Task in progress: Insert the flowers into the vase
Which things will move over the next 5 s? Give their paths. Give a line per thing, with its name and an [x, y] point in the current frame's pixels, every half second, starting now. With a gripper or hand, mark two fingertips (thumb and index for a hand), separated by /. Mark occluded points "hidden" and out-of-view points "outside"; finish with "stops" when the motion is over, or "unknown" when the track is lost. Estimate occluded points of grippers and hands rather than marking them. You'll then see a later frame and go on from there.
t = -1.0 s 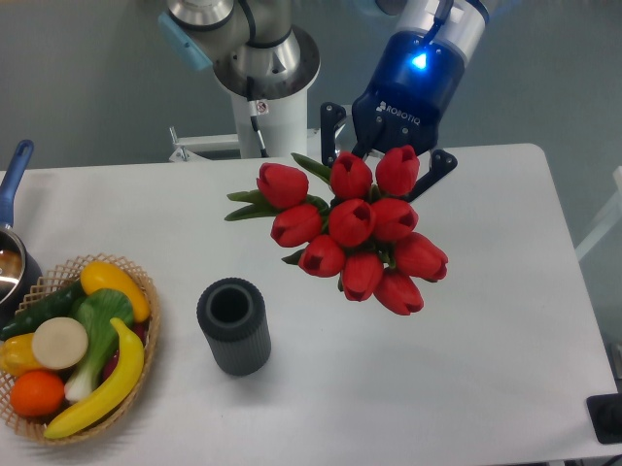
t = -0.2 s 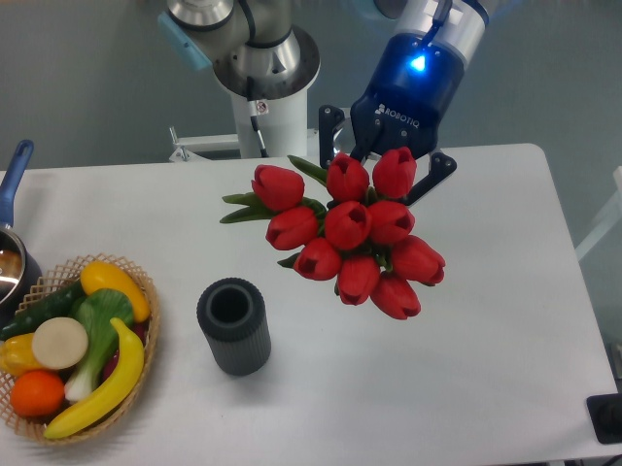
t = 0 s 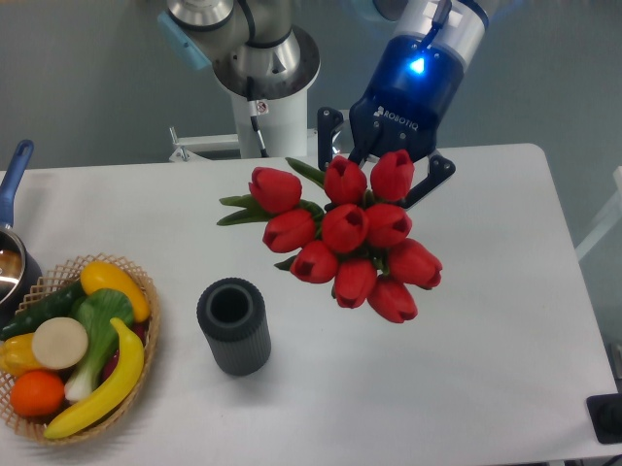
red tulip bouquet: [343, 235] [292, 272] [201, 286] [198, 283] [195, 279] [195, 282] [200, 292] [204, 302] stops
gripper: [362, 242]/[329, 226] [325, 271]/[294, 254] [246, 298]/[221, 277] [213, 301]/[193, 276] [208, 301]/[192, 277] [221, 299]/[205, 276] [218, 309]/[203, 286] [227, 327]/[213, 306] [221, 323]/[208, 302] stops

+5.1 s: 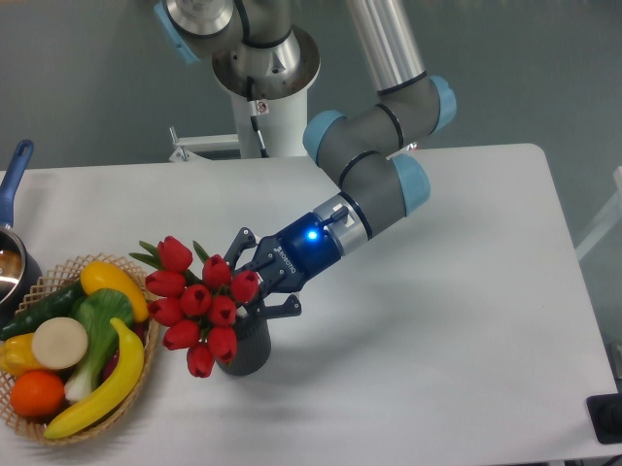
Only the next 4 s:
red tulip bouquet: [201, 305] [203, 306] [206, 311] [207, 312] [207, 312] [207, 312] [208, 311] [207, 317] [196, 336]
dark gray ribbed vase: [234, 326] [234, 326] [240, 331] [241, 332] [241, 332] [241, 332] [240, 331] [234, 337] [226, 352]
human hand: outside outside outside outside outside [214, 427]/[228, 411] [219, 408]/[250, 380] [208, 379]/[273, 347] [203, 394]/[262, 358]
gripper: [219, 321]/[206, 301] [221, 321]/[208, 300] [235, 331]/[208, 290] [243, 334]/[208, 281] [254, 334]/[218, 286] [296, 301]/[255, 261] [409, 219]/[356, 199] [452, 159]/[398, 132] [467, 118]/[416, 94]

